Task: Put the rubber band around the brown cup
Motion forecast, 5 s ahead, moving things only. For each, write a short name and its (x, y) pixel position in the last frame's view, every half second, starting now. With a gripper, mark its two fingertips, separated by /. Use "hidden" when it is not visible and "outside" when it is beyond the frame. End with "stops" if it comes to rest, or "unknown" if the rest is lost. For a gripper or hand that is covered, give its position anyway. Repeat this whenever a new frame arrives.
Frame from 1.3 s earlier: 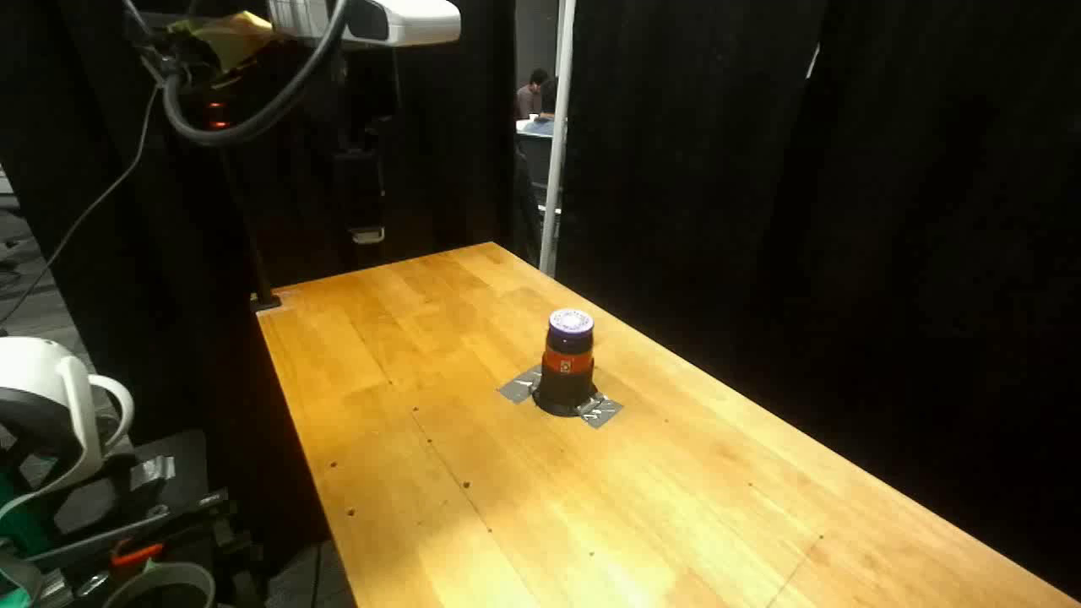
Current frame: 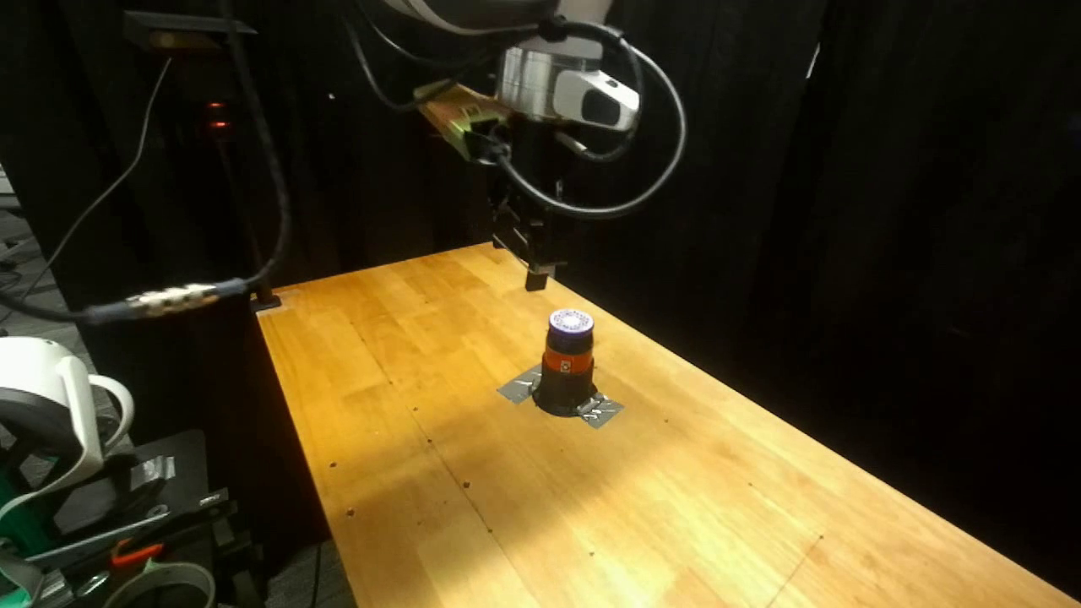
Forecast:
thin rubber band: (519, 260) (564, 289) (584, 296) (580, 313) (574, 329) (573, 340) (570, 343) (568, 345) stops
gripper: (535, 289)/(503, 250) (582, 317)/(543, 280) (608, 320)/(569, 286) (596, 338)/(559, 304) (591, 355)/(553, 320) (590, 369)/(549, 337) (597, 356)/(558, 329) (574, 358)/(539, 331) (537, 373)/(507, 345) (536, 375)/(524, 364) (536, 360)/(532, 356)

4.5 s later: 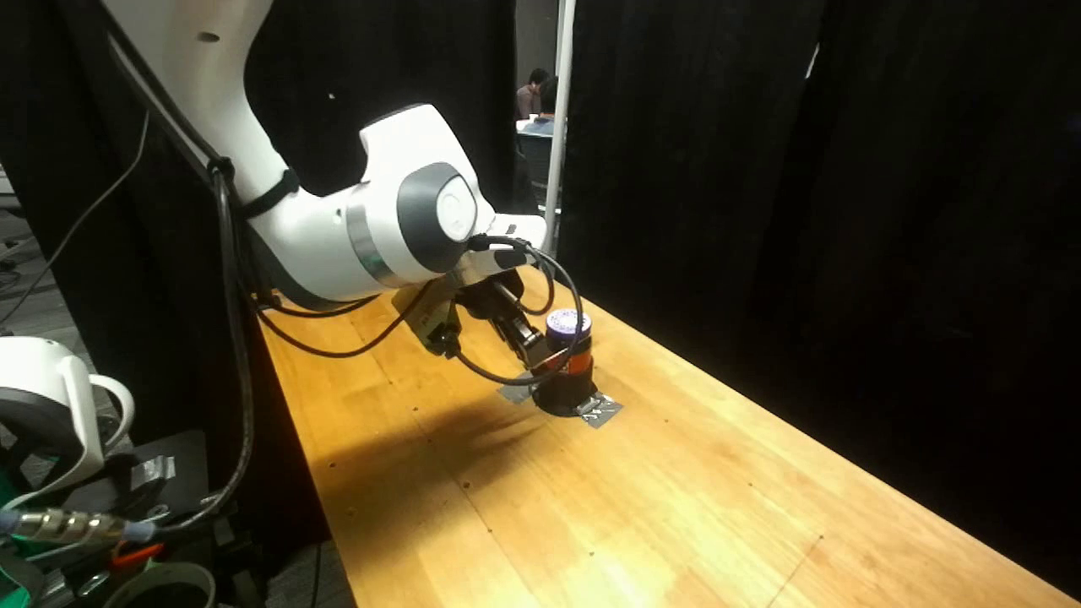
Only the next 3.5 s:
gripper: (538, 373)/(527, 363) (534, 359)/(529, 356) (521, 327)/(518, 324) (505, 357)/(503, 354) (515, 346)/(514, 343) (525, 291)/(524, 288) (541, 275)/(533, 262) (543, 275)/(523, 259)

